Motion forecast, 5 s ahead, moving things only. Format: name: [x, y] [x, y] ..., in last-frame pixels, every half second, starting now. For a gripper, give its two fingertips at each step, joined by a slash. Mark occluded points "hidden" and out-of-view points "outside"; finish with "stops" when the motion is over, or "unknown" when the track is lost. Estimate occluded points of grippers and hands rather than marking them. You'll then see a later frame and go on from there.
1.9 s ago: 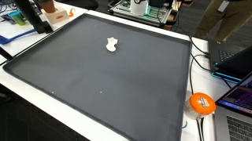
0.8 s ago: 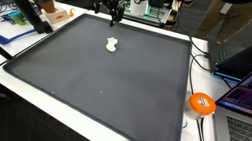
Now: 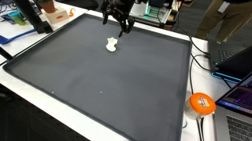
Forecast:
gripper: [104, 24]/[119, 36] [105, 32]/[118, 43] [109, 32]/[121, 43] [113, 30]/[125, 42] [117, 30]/[129, 43] [115, 31]/[128, 45] [103, 33]/[117, 45] [98, 35]/[111, 45] [98, 39]/[109, 47] [89, 37]/[98, 46] [95, 38]/[103, 46]

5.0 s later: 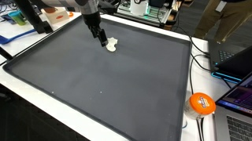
gripper: [95, 38]/[103, 46] [101, 38]/[109, 44] [105, 35]/[113, 40] [101, 31]/[106, 35] [102, 32]/[107, 36] [100, 31]/[105, 32] [102, 24]/[108, 23] [105, 26]/[112, 24] [105, 28]/[112, 26] [105, 28]/[114, 26] [102, 22]/[113, 22]

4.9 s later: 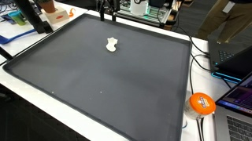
gripper: [103, 22]/[114, 22] [104, 23]/[115, 24] [111, 22]/[123, 25] [114, 18]/[127, 24] [112, 28]/[127, 35] [112, 37]/[127, 45] [114, 38]/[130, 48] [114, 41]/[129, 51] [107, 41]/[120, 52] [105, 39]/[118, 50] [111, 39]/[124, 49]

